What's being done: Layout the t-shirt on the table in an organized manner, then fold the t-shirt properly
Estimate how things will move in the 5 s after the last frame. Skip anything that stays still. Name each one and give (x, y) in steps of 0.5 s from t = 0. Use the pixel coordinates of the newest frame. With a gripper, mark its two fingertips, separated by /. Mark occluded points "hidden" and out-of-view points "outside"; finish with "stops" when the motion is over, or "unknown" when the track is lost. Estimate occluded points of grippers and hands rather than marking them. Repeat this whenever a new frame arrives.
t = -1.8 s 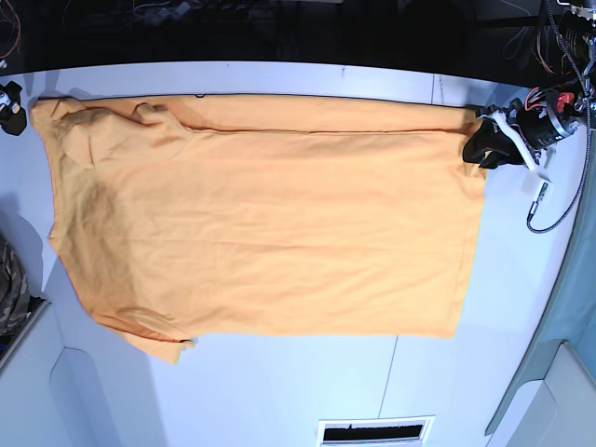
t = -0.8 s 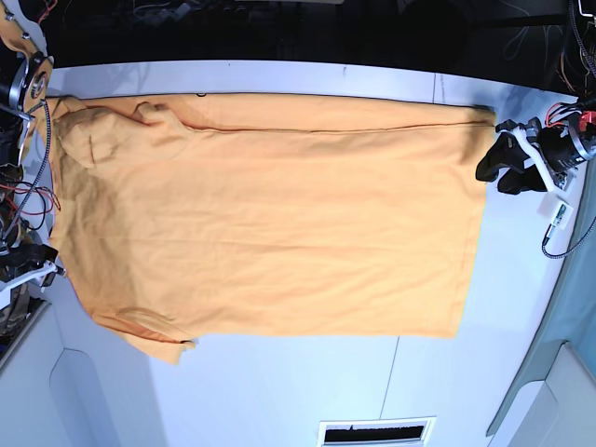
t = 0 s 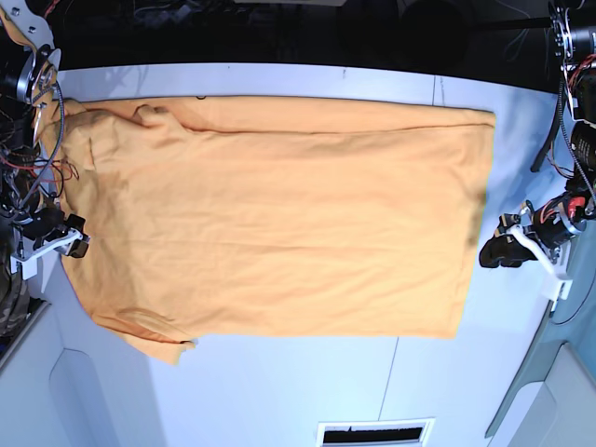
orange t-shirt: (262, 220) (263, 220) (262, 208) (260, 194) (259, 190) (259, 190) (261, 190) (263, 191) (265, 193) (270, 204) (269, 201)
robot's left gripper: (499, 261)/(477, 259) (453, 259)/(446, 259) (456, 247)/(455, 247) (469, 236)/(468, 236) (474, 233)/(459, 227) (477, 235)/(457, 228) (483, 277)/(461, 268) (465, 267)/(443, 268) (430, 269)/(428, 269) (453, 325)/(452, 325) (459, 301)/(457, 301)
robot's right gripper: (85, 257)/(70, 250) (90, 255)/(81, 252) (74, 232)/(73, 231) (64, 212)/(62, 212) (47, 220)/(27, 212) (37, 273)/(17, 262) (95, 251)/(74, 246) (110, 253)/(90, 247) (105, 248)/(102, 247) (94, 303)/(93, 303) (87, 287)/(85, 287)

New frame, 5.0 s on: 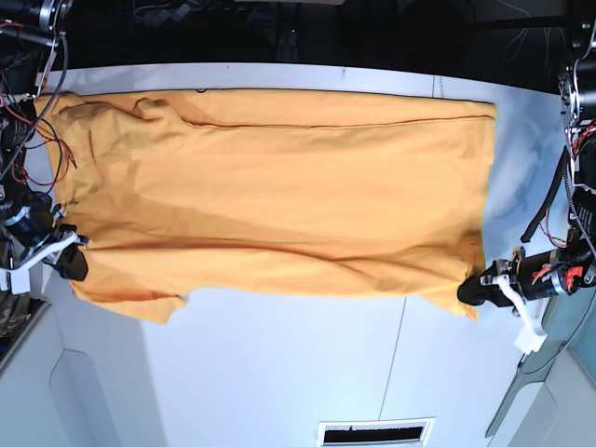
orange t-shirt: (268, 200) (261, 172) (261, 163) (262, 164) (263, 162) (266, 156) (266, 154) (265, 153) (264, 152) (257, 154) (243, 160)
robot's left gripper: (460, 295)/(458, 295) (462, 222)/(461, 222) (455, 218)/(454, 217) (455, 218)/(454, 217) (468, 216)/(467, 216) (464, 206)/(463, 205) (478, 193)/(465, 189) (505, 187)/(487, 187) (485, 172)/(463, 172) (459, 169)/(457, 169) (438, 224)/(436, 223)
robot's right gripper: (84, 282)/(83, 282) (93, 194)/(72, 190) (120, 277)/(93, 277) (137, 248)/(136, 248) (101, 258)/(101, 258) (100, 174)/(99, 174) (122, 152)/(102, 151) (94, 203)/(94, 203) (142, 152)/(142, 152) (140, 165)/(140, 165) (140, 164)/(140, 164)

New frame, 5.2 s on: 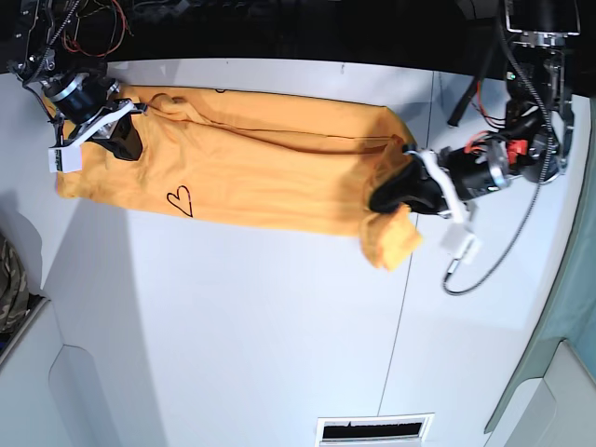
orange t-shirt: (238, 162) (216, 160) (204, 159) (205, 160) (206, 160) (212, 163) (240, 176) (268, 190) (278, 191) stops
robot's left gripper: (368, 206)/(365, 204) (261, 193)/(256, 189) (237, 184)/(213, 168) (252, 201)/(227, 185) (294, 216)/(269, 200) (345, 223)/(321, 207) (389, 178)/(366, 170) (340, 161)/(319, 154) (377, 180)/(355, 175) (444, 194)/(426, 193) (443, 194)/(425, 193)
robot's right gripper: (140, 164)/(140, 164) (140, 164)/(140, 164) (69, 195)/(49, 192) (59, 169)/(36, 157) (92, 164)/(72, 152) (119, 154)/(108, 149) (85, 185)/(83, 184) (230, 239)/(227, 239) (348, 172)/(317, 196) (318, 242)/(299, 256) (264, 200)/(263, 201)

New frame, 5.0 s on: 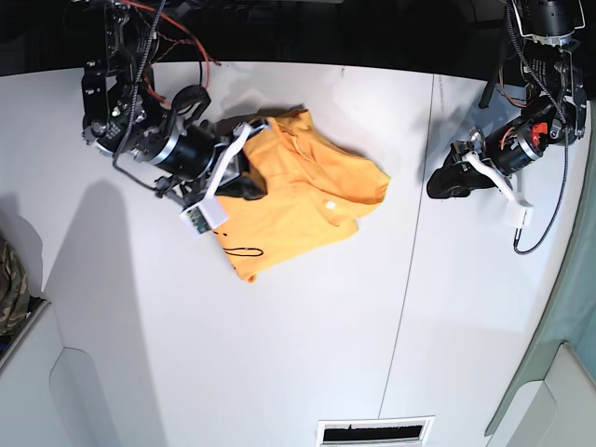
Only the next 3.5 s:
orange t-shirt: (282, 189) (279, 187) (279, 184) (290, 190) (300, 196) (305, 192) (309, 187) (309, 187)
robot's left gripper: (443, 194)/(425, 193) (459, 220)/(445, 217) (296, 169)/(295, 167) (286, 124)/(284, 122) (347, 215)/(346, 214) (374, 218)/(373, 217) (456, 51)/(454, 49) outside
robot's right gripper: (264, 200)/(263, 201) (355, 164)/(354, 165) (245, 343)/(244, 343) (267, 283)/(267, 283) (264, 203)/(264, 204) (232, 200)/(231, 201) (179, 53)/(179, 53) outside

